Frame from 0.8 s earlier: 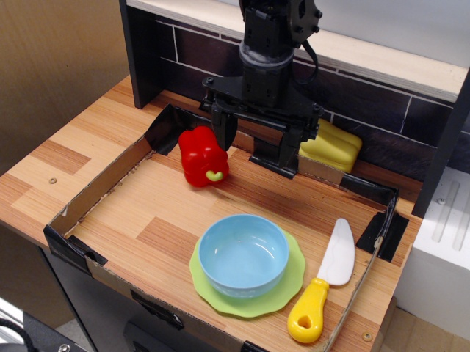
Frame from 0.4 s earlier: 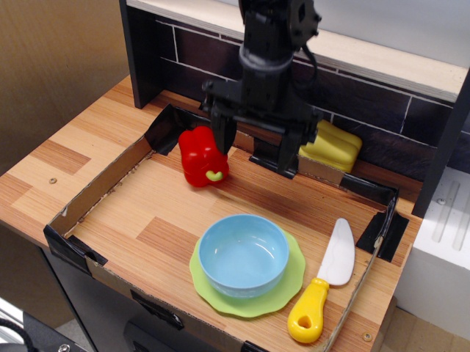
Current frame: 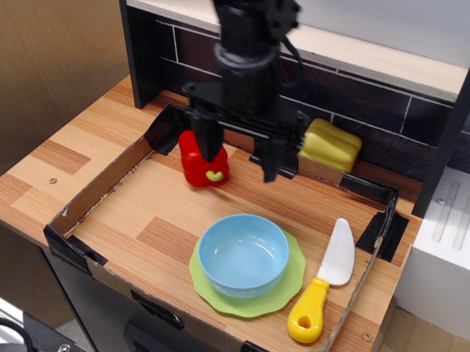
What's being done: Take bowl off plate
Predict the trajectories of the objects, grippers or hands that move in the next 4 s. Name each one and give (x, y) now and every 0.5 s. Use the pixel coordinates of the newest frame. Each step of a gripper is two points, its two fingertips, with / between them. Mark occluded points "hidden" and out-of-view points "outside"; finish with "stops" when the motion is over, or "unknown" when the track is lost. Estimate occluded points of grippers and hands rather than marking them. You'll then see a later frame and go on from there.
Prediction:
light blue bowl: (244, 256) (244, 257) (245, 257) (246, 259) (214, 224) (163, 208) (149, 213) (146, 219) (144, 222)
black robot gripper: (209, 162)/(269, 182) (206, 191)/(249, 206) (203, 220)/(229, 231) (201, 245)/(211, 252) (167, 214)/(178, 221) (119, 199)/(129, 205) (111, 196)/(136, 208) (115, 191)/(158, 211) (117, 188)/(171, 213)

